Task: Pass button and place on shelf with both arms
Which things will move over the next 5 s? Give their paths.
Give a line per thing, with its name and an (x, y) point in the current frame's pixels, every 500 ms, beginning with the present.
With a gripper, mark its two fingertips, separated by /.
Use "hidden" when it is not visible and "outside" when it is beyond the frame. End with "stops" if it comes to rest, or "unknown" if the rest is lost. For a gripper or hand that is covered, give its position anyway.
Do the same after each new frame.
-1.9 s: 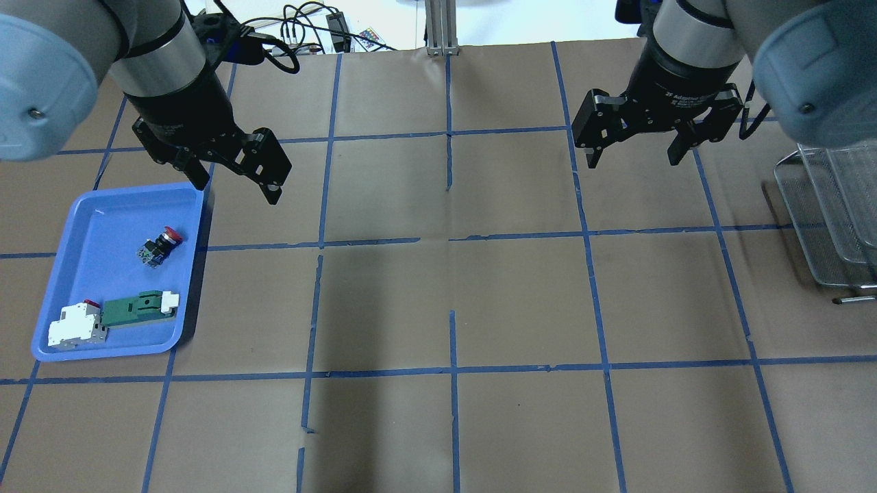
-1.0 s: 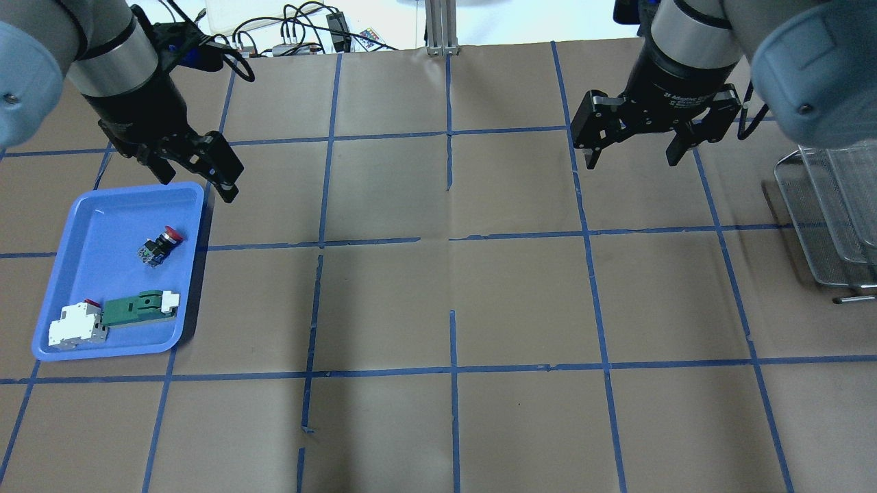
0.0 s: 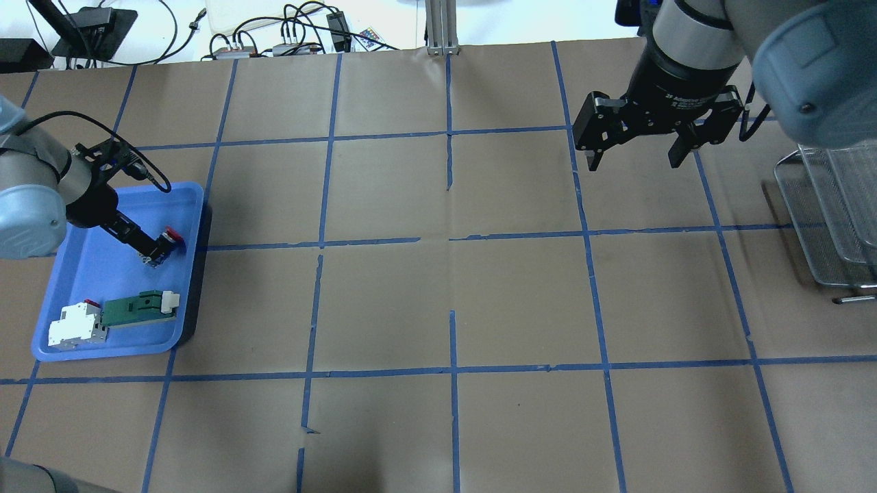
red-capped push button: (160, 245) (160, 245) (160, 242) (161, 222) (211, 185) (317, 160) (410, 161) (496, 160) (559, 154) (595, 147) (601, 145)
robot's left gripper: (125, 229)/(158, 253) (127, 244)/(158, 266) (139, 247)/(164, 265) (141, 227)/(153, 239) (189, 175)/(196, 190) (305, 161)/(308, 178) (410, 164)/(412, 182) (491, 166)/(496, 186) (543, 156)/(548, 177) (575, 155)/(579, 177) (584, 151)/(588, 174)
robot's right gripper: (596, 165)/(672, 163) (597, 166)/(673, 164) (594, 167)/(670, 165) (593, 166)/(668, 164) (592, 165)/(668, 163) (587, 166)/(659, 154) (611, 168)/(667, 135) (618, 166)/(647, 123) (639, 166)/(641, 106) (642, 156)/(639, 90) (626, 174)/(623, 108)

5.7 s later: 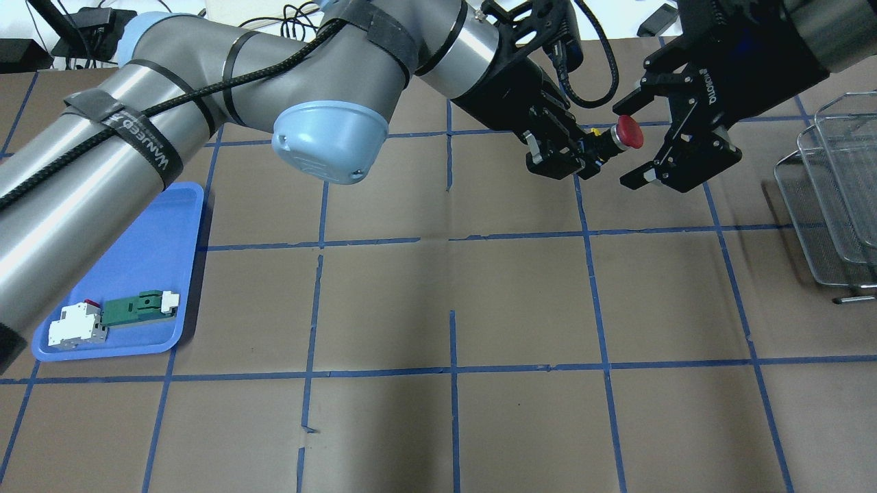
red-capped push button: (610, 141) (613, 142) (617, 143) (627, 146) (652, 154) hidden hidden hidden hidden hidden hidden
robot's left gripper: (587, 149)/(592, 172) (593, 154)/(598, 178) (599, 154)/(603, 179) (591, 134)/(603, 176) (521, 114)/(550, 166) (396, 117)/(440, 163) (294, 131)/(346, 167) (260, 146)/(318, 174) (246, 160)/(315, 165) (241, 163)/(313, 163) (237, 160)/(310, 159)
robot's right gripper: (622, 182)/(618, 116) (616, 177)/(613, 130) (612, 164)/(611, 138) (612, 164)/(611, 137) (631, 166)/(629, 140) (746, 144)/(746, 120) (854, 128)/(852, 105) outside outside outside outside

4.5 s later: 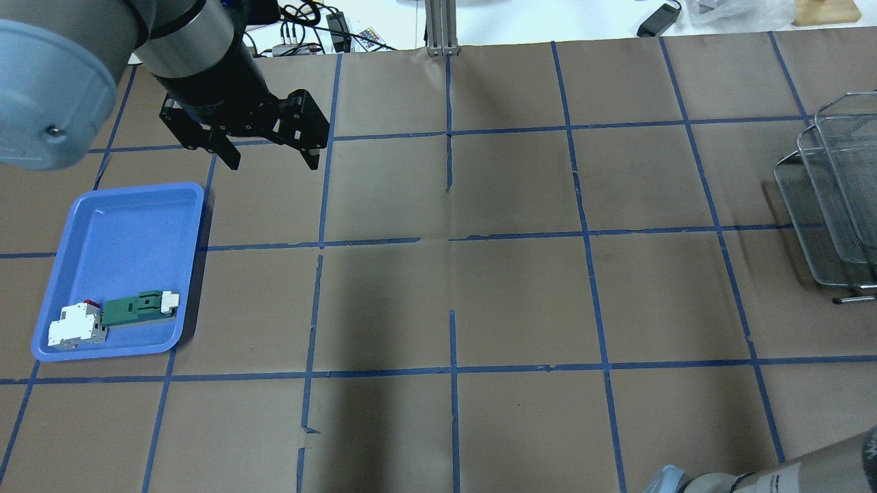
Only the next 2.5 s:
robot's right gripper: outside outside (724, 179)/(767, 129) (612, 156)/(678, 128) (603, 144)/(677, 133) (612, 141)/(690, 134)

